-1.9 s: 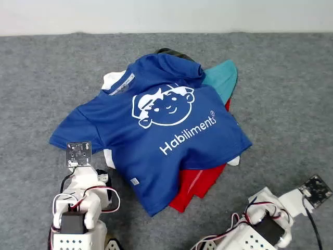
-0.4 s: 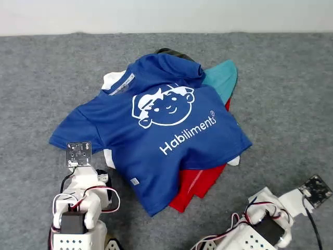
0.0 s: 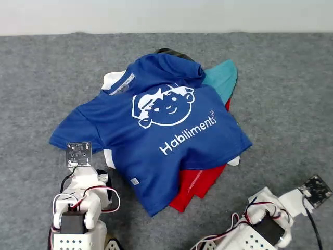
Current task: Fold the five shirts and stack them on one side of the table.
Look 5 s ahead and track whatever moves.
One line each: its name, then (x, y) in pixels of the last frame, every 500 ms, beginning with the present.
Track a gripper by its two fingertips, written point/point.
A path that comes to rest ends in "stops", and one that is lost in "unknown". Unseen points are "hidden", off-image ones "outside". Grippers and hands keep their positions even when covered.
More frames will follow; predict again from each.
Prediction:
blue printed T-shirt: (155, 127) (155, 127) (155, 127) (155, 127) (155, 127) (155, 127) (155, 127) (113, 112) (72, 98) (30, 83) (29, 113)
white shirt: (156, 126) (156, 126) (156, 126) (156, 126) (156, 126) (156, 126) (156, 126) (114, 115) (72, 105) (30, 94) (28, 124)
teal shirt: (185, 107) (185, 107) (185, 107) (185, 107) (185, 107) (185, 107) (185, 107) (137, 99) (89, 92) (42, 84) (39, 105)
left gripper: (83, 174)/(79, 174) (83, 174)/(79, 174) (93, 162)/(88, 161) (122, 166)/(118, 151) (140, 163)/(136, 147) (155, 157)/(151, 144) (171, 152)/(165, 142) (115, 132)/(110, 124) (59, 111)/(55, 106) (3, 91)/(0, 87) outside

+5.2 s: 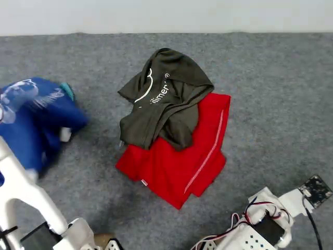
blue printed T-shirt: (29, 125) (36, 131) stops
white shirt: (27, 136) hidden (31, 143) stops
dark olive T-shirt: (164, 99) (164, 99) (164, 99) (165, 99) (144, 91) (91, 74) (49, 86) (42, 95) (43, 102) stops
left gripper: outside (68, 104)/(52, 91) (137, 119)/(122, 101) (162, 126)/(150, 111) (129, 105)/(125, 100) (53, 70)/(49, 66) outside outside (98, 98)/(83, 86) (111, 131)/(95, 117) (81, 128)/(70, 120)

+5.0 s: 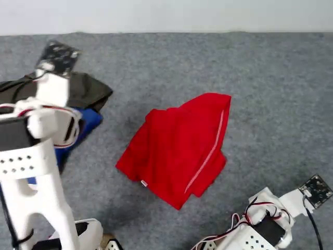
red T-shirt: (178, 147) (178, 147) (178, 147) (178, 147) (178, 147) (178, 147) (178, 147) (178, 147) (179, 147) (178, 144) (181, 139)
left gripper: (81, 128)/(70, 120) (25, 146)/(17, 138) (21, 160)/(14, 153) (18, 174)/(11, 167) (18, 185)/(11, 178) (19, 192)/(12, 185) (11, 201)/(5, 194) (11, 203)/(5, 196) (11, 203)/(5, 196) (28, 193)/(21, 186) (74, 176)/(64, 167)
right gripper: (261, 202)/(265, 206) (247, 194)/(252, 197) (238, 190)/(245, 192) (230, 187)/(237, 186) (213, 186)/(222, 181) (186, 190)/(196, 180) (164, 198)/(173, 183) (157, 197)/(164, 185) (164, 187)/(168, 180) (187, 149)/(190, 145) (214, 111)/(219, 107)

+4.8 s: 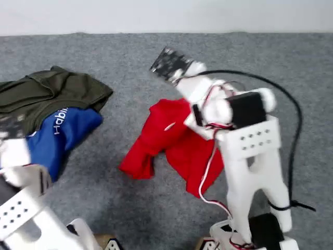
red T-shirt: (178, 142) (188, 135) (204, 132) (210, 133) (211, 133) (211, 132) (211, 132) (205, 126) (195, 112) (184, 99) (176, 118)
left gripper: (44, 182)/(37, 176) (108, 170)/(97, 158) (137, 175)/(126, 159) (166, 188)/(158, 170) (180, 194)/(170, 176) (176, 185)/(170, 173) (173, 176)/(169, 169) (147, 138)/(140, 134) (103, 78)/(90, 73) (60, 17)/(40, 12) (34, 42)/(20, 18)
right gripper: (204, 119)/(209, 115) (233, 104)/(238, 100) (269, 108)/(274, 104) (278, 117)/(283, 114) (280, 118)/(285, 115) (280, 118)/(285, 115) (280, 118)/(285, 115) (286, 113)/(292, 110) (301, 99)/(308, 97) (316, 86)/(325, 85) (322, 117)/(331, 116)

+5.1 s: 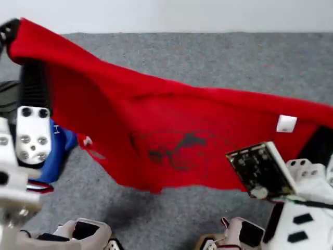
red T-shirt: (174, 124) (186, 145) (192, 132) (190, 112) (191, 117) (191, 132) (192, 142) (193, 147) stops
left gripper: (30, 51)/(18, 22) (116, 76)/(110, 68) (132, 46)/(126, 37) (127, 25)/(122, 17) (128, 49)/(123, 43) (132, 109)/(128, 104) (135, 158)/(132, 153) (136, 187)/(133, 183) (133, 185)/(130, 181) (131, 189)/(128, 184) (131, 181)/(127, 171)
right gripper: (323, 125)/(332, 124) (281, 124)/(287, 119) (286, 88)/(293, 82) (272, 67)/(278, 63) (270, 85)/(275, 80) (270, 117)/(275, 113) (271, 142)/(276, 138) (274, 155)/(278, 151) (278, 149)/(282, 145) (275, 152)/(280, 147) (274, 151)/(280, 142)

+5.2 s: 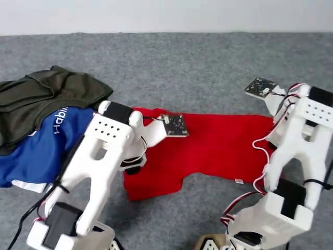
red T-shirt: (194, 149) (194, 148) (194, 147) (194, 146) (194, 145) (195, 144) stops
left gripper: (131, 174)/(127, 161) (137, 156)/(130, 143) (143, 137)/(133, 125) (131, 135)/(126, 129) (129, 135)/(124, 129) (127, 135)/(122, 129) (125, 134)/(121, 129) (121, 131)/(117, 126) (118, 129)/(114, 124) stops
right gripper: (274, 148)/(281, 139) (261, 136)/(270, 127) (248, 124)/(258, 116) (252, 112)/(261, 106) (260, 119)/(265, 114) (260, 114)/(265, 110) (259, 110)/(264, 106) (258, 115)/(263, 111) (259, 115)/(264, 111) (263, 106)/(268, 102) (264, 102)/(270, 98)

